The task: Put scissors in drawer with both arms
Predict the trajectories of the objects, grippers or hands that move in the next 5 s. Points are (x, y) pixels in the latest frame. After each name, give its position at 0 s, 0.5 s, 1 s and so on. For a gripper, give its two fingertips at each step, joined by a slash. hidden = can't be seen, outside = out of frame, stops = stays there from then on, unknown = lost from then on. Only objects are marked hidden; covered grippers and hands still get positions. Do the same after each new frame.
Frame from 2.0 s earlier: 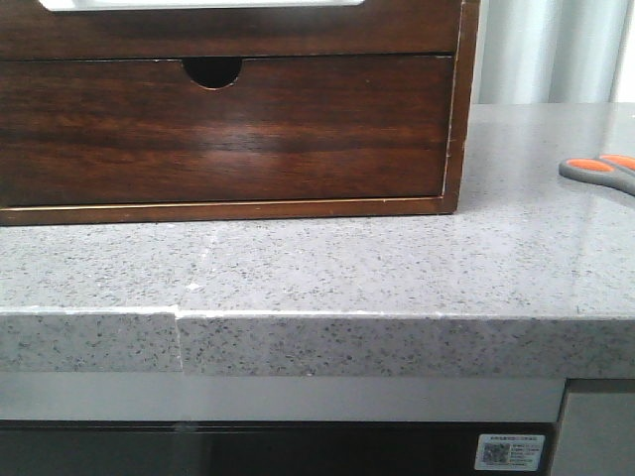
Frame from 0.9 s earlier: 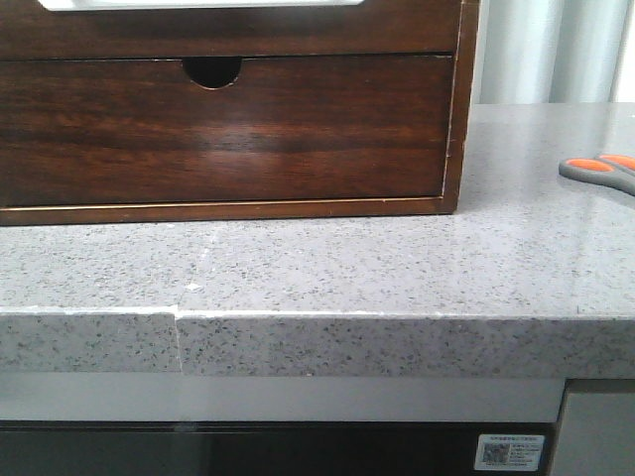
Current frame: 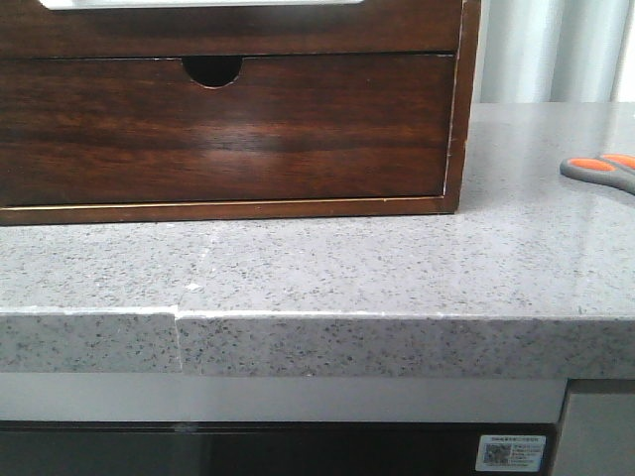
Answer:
wooden drawer with white handle: (228, 28) (228, 28) (228, 28) (228, 28) (228, 28) (228, 28) (244, 33) (256, 38) stops
left gripper: outside outside outside outside (156, 12)/(152, 0) (163, 9)/(159, 0) (139, 10)/(135, 0) (102, 12)/(99, 0) outside outside outside

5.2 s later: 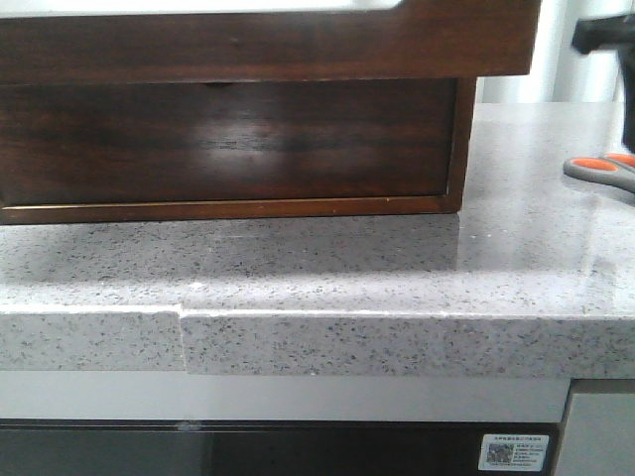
right gripper: (631, 153)/(633, 141) (630, 179)/(633, 162) (630, 195)/(633, 176) (631, 198)/(633, 179) (632, 199)/(633, 181) outside outside outside outside outside outside

